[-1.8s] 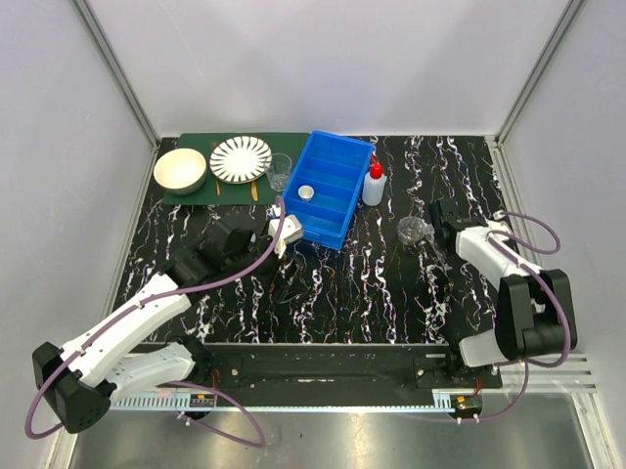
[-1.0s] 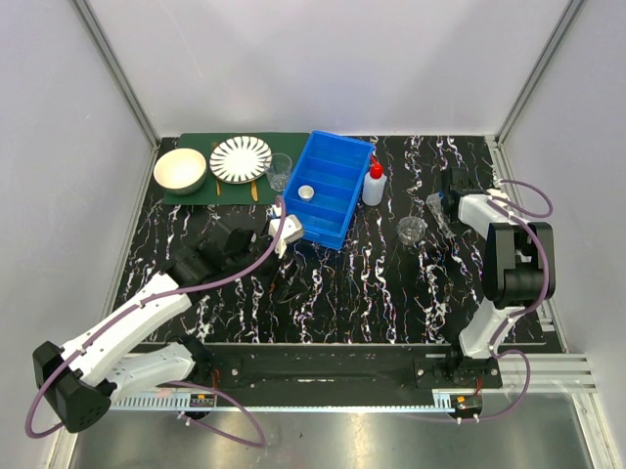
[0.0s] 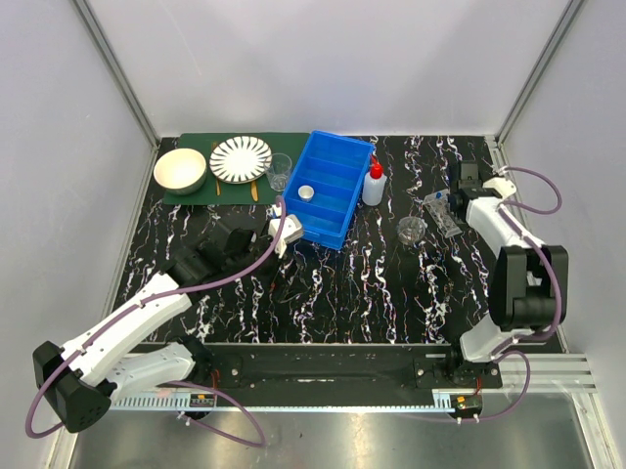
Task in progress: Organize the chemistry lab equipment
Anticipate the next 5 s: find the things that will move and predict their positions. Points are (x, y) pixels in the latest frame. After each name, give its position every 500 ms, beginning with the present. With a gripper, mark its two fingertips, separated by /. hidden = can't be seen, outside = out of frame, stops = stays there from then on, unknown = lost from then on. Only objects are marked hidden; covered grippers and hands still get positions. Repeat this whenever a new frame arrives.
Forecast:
wash bottle with red nozzle: (374, 186) (374, 186) (374, 186) (374, 186) (374, 186) (374, 186) (374, 186) (374, 186) (374, 184) (378, 164) (370, 144)
right gripper: (451, 209)/(463, 213) (407, 196)/(426, 202) (363, 183)/(389, 190) (359, 169)/(386, 175) (368, 166)/(391, 172) (361, 176)/(387, 181) (362, 172)/(384, 178) (364, 173)/(382, 178) (366, 170)/(382, 173) (370, 152)/(387, 155) (362, 134)/(380, 137)

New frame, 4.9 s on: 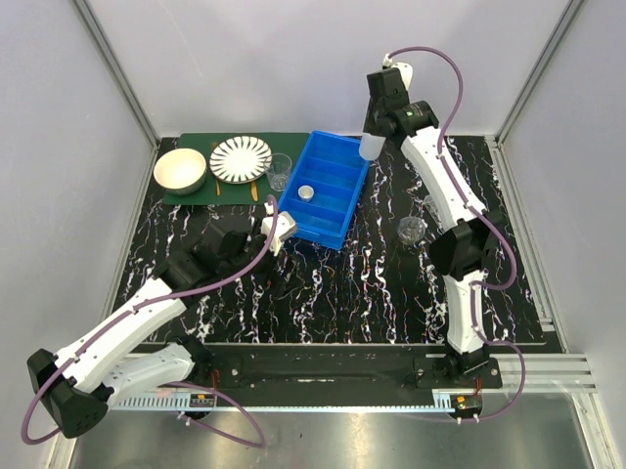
wash bottle with red nozzle: (374, 140) (347, 175) (338, 197) (336, 204) (334, 210) (333, 213) stops
right gripper: (366, 129)/(383, 133) (337, 163)/(356, 165) (329, 188)/(347, 189) (327, 196)/(345, 197) (325, 205)/(342, 206) (324, 211)/(341, 212) (321, 214)/(343, 215) (318, 214)/(345, 215) (353, 172)/(380, 178) (353, 173)/(376, 178) (350, 177)/(372, 183)

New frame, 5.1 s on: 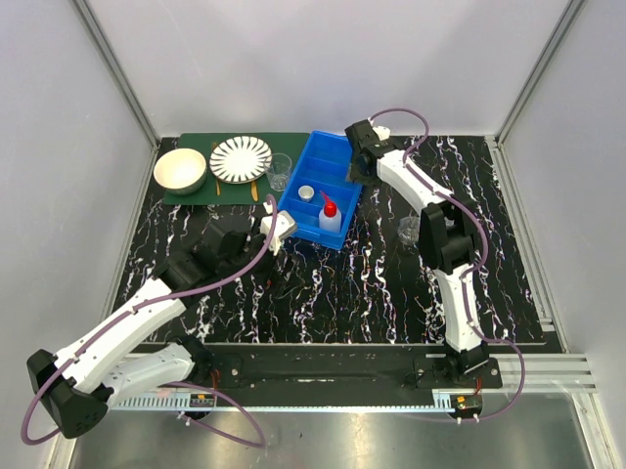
blue compartment tray: (326, 189) (326, 189) (327, 193) (331, 209) (325, 239) (323, 256) (328, 258) stops
wash bottle with red nozzle: (330, 215) (330, 215) (335, 220) (346, 239) (346, 272) (344, 292) (349, 294) stops
small white crucible: (306, 192) (306, 192) (307, 199) (313, 217) (305, 249) (303, 268) (308, 270) stops
left gripper: (276, 295)/(291, 264) (276, 295)/(291, 264) (277, 295)/(291, 264) (282, 293)/(291, 262) (298, 284)/(295, 259) (298, 283)/(296, 260) (291, 275)/(292, 250) (260, 249)/(259, 222) (236, 238)/(236, 202) (228, 250)/(245, 214) (234, 247)/(254, 228)
right gripper: (349, 179)/(371, 185) (352, 183)/(366, 187) (354, 186)/(366, 189) (362, 201)/(373, 203) (355, 227)/(366, 227) (353, 246)/(365, 246) (355, 247)/(370, 247) (351, 244)/(379, 244) (360, 243)/(390, 245) (368, 252)/(397, 254) (368, 258)/(397, 260)

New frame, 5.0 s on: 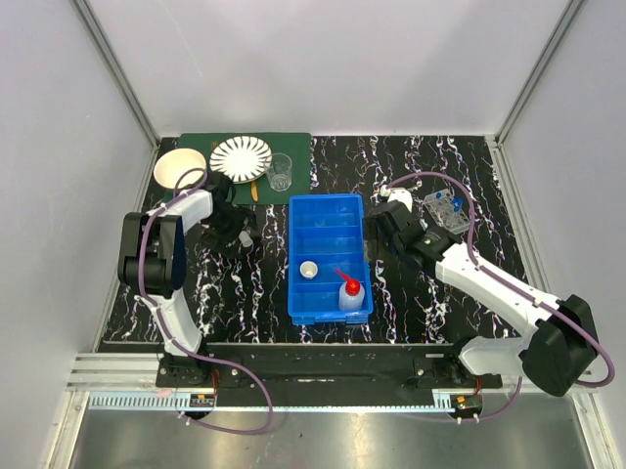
small frosted stopper: (246, 238) (246, 238) (247, 238) (248, 236) (242, 229) (272, 197) (344, 181) (394, 198) (412, 207) (419, 213) (418, 215)
left gripper: (235, 247)/(254, 229) (236, 245)/(252, 227) (238, 240)/(249, 228) (241, 236)/(246, 229) (236, 227)/(243, 221) (266, 198)/(274, 191) (339, 183)/(347, 175) (389, 200)/(397, 192) (408, 209)/(416, 201) (415, 215)/(423, 206) (414, 216)/(422, 208)
right gripper: (368, 258)/(397, 260) (367, 259)/(396, 261) (366, 259)/(395, 260) (365, 258)/(394, 260) (368, 257)/(398, 260) (386, 254)/(415, 259) (408, 253)/(438, 262) (418, 259)/(448, 271) (424, 263)/(453, 276) stops

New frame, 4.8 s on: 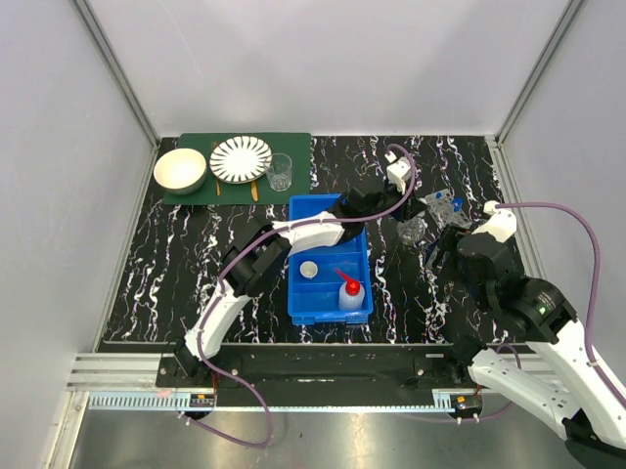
small frosted stopper: (419, 213) (417, 218) (415, 220) (415, 222) (415, 224) (416, 224) (417, 224) hidden (413, 227) (413, 227) hidden
left gripper: (415, 215)/(423, 206) (412, 219)/(420, 211) (410, 222)/(417, 213) (408, 224)/(416, 215) (409, 227)/(416, 219) (410, 238)/(411, 220) (408, 242)/(406, 214) (393, 207)/(393, 176) (351, 180)/(352, 140) (272, 210)/(274, 172) (254, 238)/(255, 198)
right gripper: (428, 266)/(457, 279) (427, 267)/(455, 281) (426, 268)/(454, 282) (425, 269)/(453, 283) (424, 272)/(452, 285) (424, 273)/(452, 286) (423, 272)/(451, 285) (414, 256)/(443, 267) (407, 230)/(436, 240) (396, 213)/(428, 220) (390, 220)/(426, 228)

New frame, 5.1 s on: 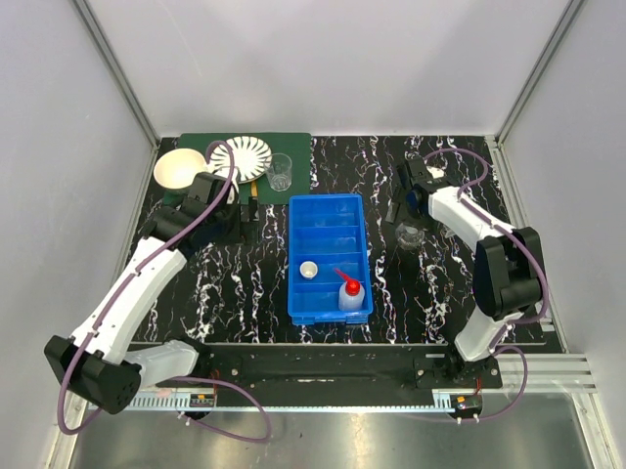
clear glass flask: (410, 234) (410, 234) (410, 234) (410, 234) (410, 234) (408, 219) (396, 189) (356, 191) (338, 201) (331, 221) (330, 237)
right gripper: (389, 222)/(426, 230) (388, 224)/(426, 231) (389, 226)/(427, 233) (390, 228)/(427, 234) (392, 229)/(427, 235) (390, 214)/(426, 221) (379, 184)/(415, 191) (338, 189)/(375, 191) (317, 201)/(355, 200) (311, 224)/(350, 219) (308, 240)/(348, 234)

